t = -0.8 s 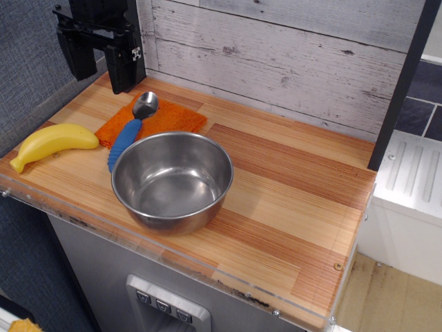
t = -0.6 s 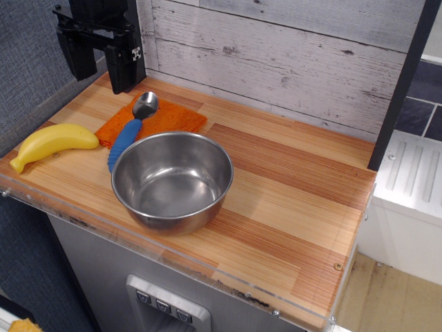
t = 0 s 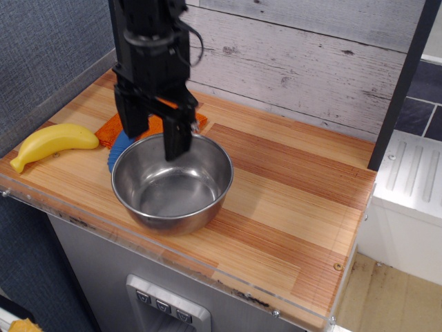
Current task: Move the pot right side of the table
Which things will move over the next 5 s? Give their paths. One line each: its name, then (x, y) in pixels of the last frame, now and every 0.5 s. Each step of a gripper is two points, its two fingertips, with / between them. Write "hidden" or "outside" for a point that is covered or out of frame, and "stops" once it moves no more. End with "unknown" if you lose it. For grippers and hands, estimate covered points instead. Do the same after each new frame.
steel pot: (173, 183) (173, 183) (172, 181) (170, 179) (169, 178) (169, 178) (169, 178) (169, 178) (163, 172) (170, 163) (223, 152)
black robot gripper: (137, 133)/(176, 156) (173, 173)/(212, 203) (184, 206)/(212, 232) (191, 211)/(203, 223) (200, 158)/(206, 163) (196, 145)/(208, 156) (185, 165)/(205, 188) (176, 183)/(203, 216) (183, 196)/(197, 210) (193, 192)/(200, 198) (239, 158)/(245, 164)

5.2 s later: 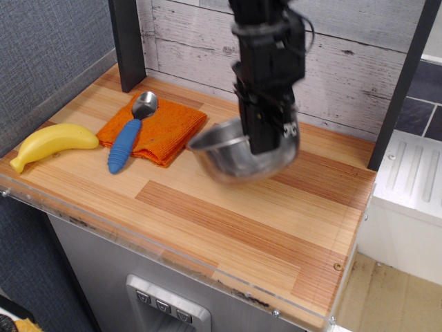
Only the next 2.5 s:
steel pot: (244, 148) (261, 150) (272, 159) (277, 163) stops
black robot gripper: (258, 144)/(263, 151) (273, 153)/(280, 162) (263, 114)/(277, 126) (199, 56)/(232, 73) (132, 72)/(170, 91) (113, 103)/(151, 118)

